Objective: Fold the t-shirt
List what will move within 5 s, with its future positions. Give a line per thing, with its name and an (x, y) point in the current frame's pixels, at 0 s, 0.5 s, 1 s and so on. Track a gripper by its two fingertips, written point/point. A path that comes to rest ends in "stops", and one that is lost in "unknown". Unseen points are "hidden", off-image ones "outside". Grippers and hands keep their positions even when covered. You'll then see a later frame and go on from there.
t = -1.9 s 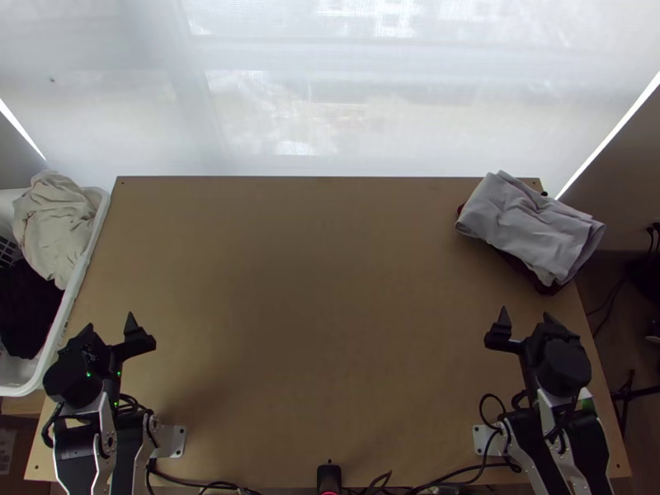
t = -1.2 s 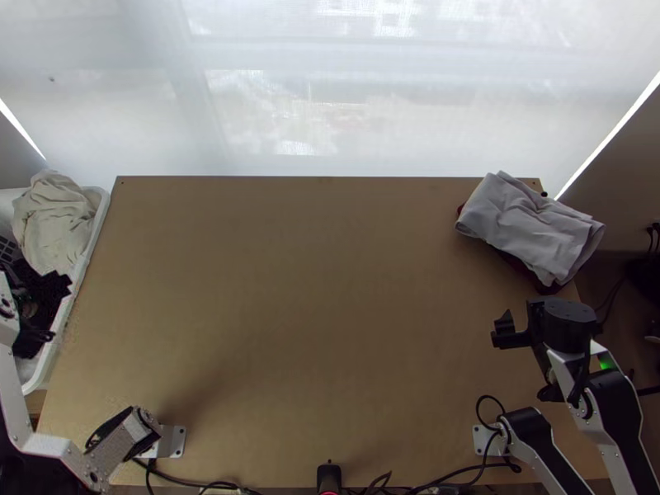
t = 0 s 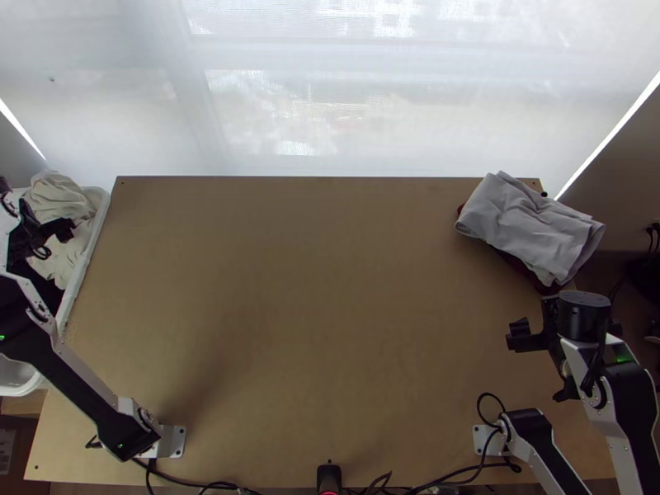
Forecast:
beige t-shirt: (54, 225) (54, 225) (47, 221) (32, 210) (45, 162) (181, 174) (350, 271) (362, 315) (346, 318) stops
white printed garment: hidden hidden hidden (58, 239) (66, 248) (89, 271) (93, 276) stops
robot's left gripper: (34, 251)/(67, 239) (56, 239)/(85, 229) (73, 230)/(73, 230) (22, 175)/(22, 175) outside (143, 54)/(143, 54) (326, 228)/(326, 228) (305, 282)/(311, 290) (222, 279)/(251, 302) (139, 277)/(176, 287) (101, 296)/(136, 300)
robot's right gripper: (522, 317)/(572, 309) (534, 329)/(585, 326) (537, 333)/(588, 331) (536, 332)/(587, 331) (538, 334)/(590, 333) (541, 341)/(594, 341) (549, 354)/(604, 357) (552, 363)/(607, 368) (548, 364)/(602, 369) (544, 364)/(597, 369) (542, 365)/(595, 369)

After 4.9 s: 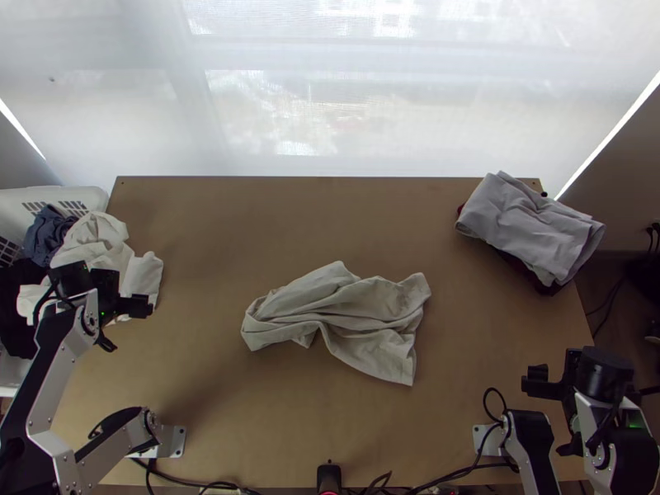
white printed garment: (93, 276) (90, 273) (64, 292) (38, 311) (32, 323) stops
robot's left gripper: (104, 294)/(141, 298) (101, 291)/(105, 292) (12, 244)/(12, 244) outside outside/(14, 258) (133, 254)/(170, 260) (210, 301)/(239, 315) (239, 312)/(261, 323) (254, 312)/(254, 312) (248, 298)/(248, 298) (247, 295)/(247, 295)
robot's right gripper: (542, 365)/(595, 369) (543, 364)/(595, 368) (542, 363)/(594, 367) (542, 363)/(594, 367) (541, 362)/(594, 365) (531, 333)/(583, 330) (506, 304)/(554, 291) (491, 297)/(536, 280) (480, 287)/(523, 269) (425, 330)/(449, 295) (396, 373)/(407, 335)

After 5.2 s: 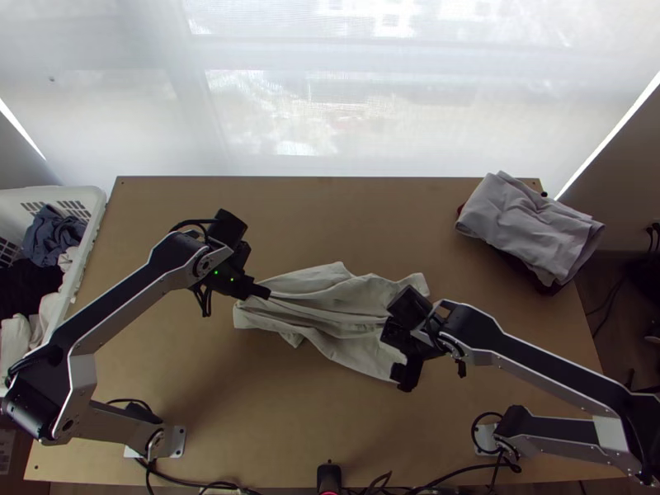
beige t-shirt: (341, 315) (341, 315) (325, 294) (303, 245) (273, 186) (393, 249) (449, 266) (438, 268) stops
robot's left gripper: (247, 294)/(247, 294) (247, 293)/(247, 293) (234, 274)/(234, 274) (201, 214)/(201, 214) (116, 137)/(123, 138) (57, 136)/(95, 143) (187, 217)/(223, 234) (288, 262)/(314, 286) (326, 294)/(344, 323) (337, 305)/(351, 336) (346, 310)/(354, 326)
robot's right gripper: (390, 372)/(400, 338) (398, 351)/(399, 345) (408, 298)/(408, 297) (427, 210)/(427, 210) (454, 144)/(454, 144) (513, 115)/(514, 115) (522, 121)/(523, 121) (522, 124)/(522, 124) (526, 124)/(526, 124) (527, 129)/(527, 129) (526, 131)/(527, 130)

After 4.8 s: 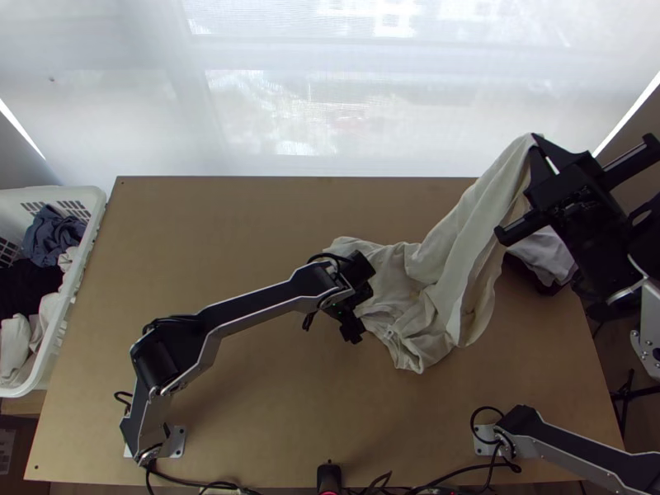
beige t-shirt: (438, 268) (438, 268) (388, 238) (297, 200) (199, 168) (189, 181) (179, 195) (182, 211) (236, 231) (262, 232) (277, 233)
robot's left gripper: (343, 304)/(357, 331) (349, 312)/(351, 315) (329, 262)/(329, 262) (210, 139)/(210, 139) (67, 53)/(67, 53) (18, 61)/(18, 61) outside (72, 120)/(72, 120) (168, 142)/(168, 142) (213, 129)/(213, 129) (236, 135)/(236, 135)
robot's right gripper: (526, 130)/(526, 130) (524, 131)/(525, 131) (495, 110)/(495, 110) (442, 95)/(442, 95) (380, 169)/(380, 168) (366, 177)/(366, 177) (373, 116)/(373, 116) (351, 183)/(376, 158) (350, 187)/(380, 158) (392, 211)/(423, 193) (393, 239)/(420, 231)

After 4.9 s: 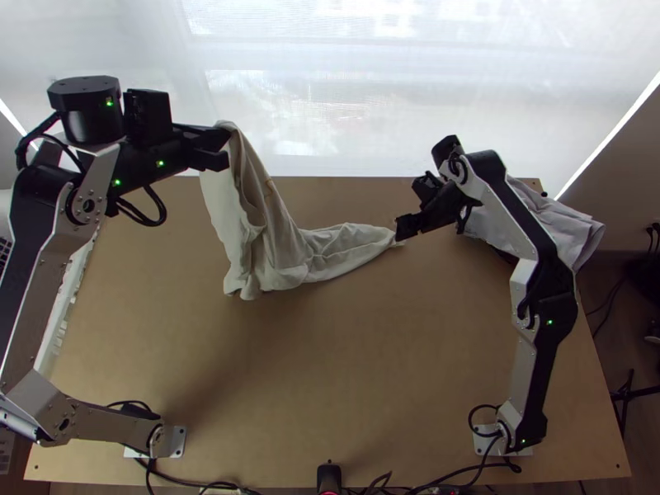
beige t-shirt: (276, 233) (279, 233) (282, 234) (282, 234) (280, 233) (278, 233) (277, 233) (276, 232) (259, 214) (186, 204) (119, 224)
robot's left gripper: (232, 133)/(232, 133) (249, 138)/(249, 138) (246, 132)/(246, 132) (242, 129)/(242, 129) (233, 129)/(233, 129) (230, 130)/(230, 130) (228, 129)/(228, 129) (226, 128)/(226, 128) (185, 116)/(185, 116) (78, 93)/(78, 93) outside
robot's right gripper: (393, 240)/(420, 231) (364, 239)/(389, 222) (286, 277)/(301, 242) (242, 275)/(254, 236) (242, 252)/(259, 215) (247, 222)/(267, 188) (241, 228)/(259, 195) (248, 221)/(249, 217) (260, 179)/(260, 179) (230, 153)/(230, 153) (181, 153)/(181, 153)

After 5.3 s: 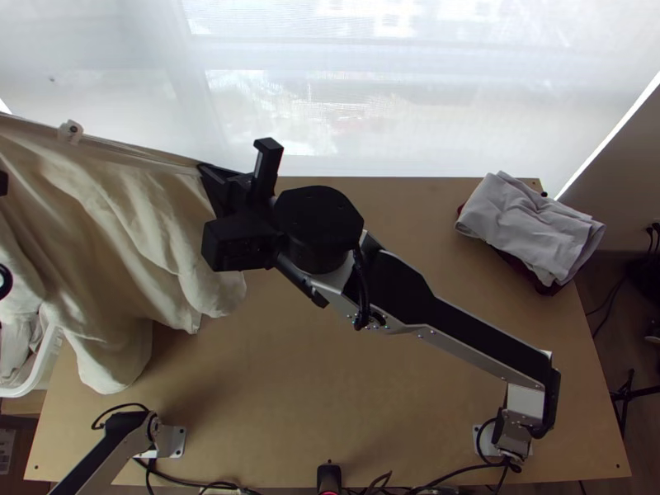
beige t-shirt: (108, 245) (193, 210) (251, 222) (289, 262) (314, 284) (318, 288) stops
robot's left gripper: outside (73, 85)/(73, 85) (202, 156)/(202, 156) (318, 252)/(318, 252) (392, 319)/(408, 353) (324, 263)/(348, 293) (229, 273)/(254, 290) (188, 314)/(213, 323) (174, 309)/(197, 314) (178, 304)/(198, 307) (185, 306)/(199, 307)
robot's right gripper: (200, 159)/(200, 159) (292, 141)/(292, 141) (351, 116)/(351, 116) (392, 151)/(392, 151) (437, 209)/(437, 209) (451, 242)/(472, 209) (422, 261)/(446, 224) (379, 307)/(393, 265) (375, 313)/(388, 271) stops

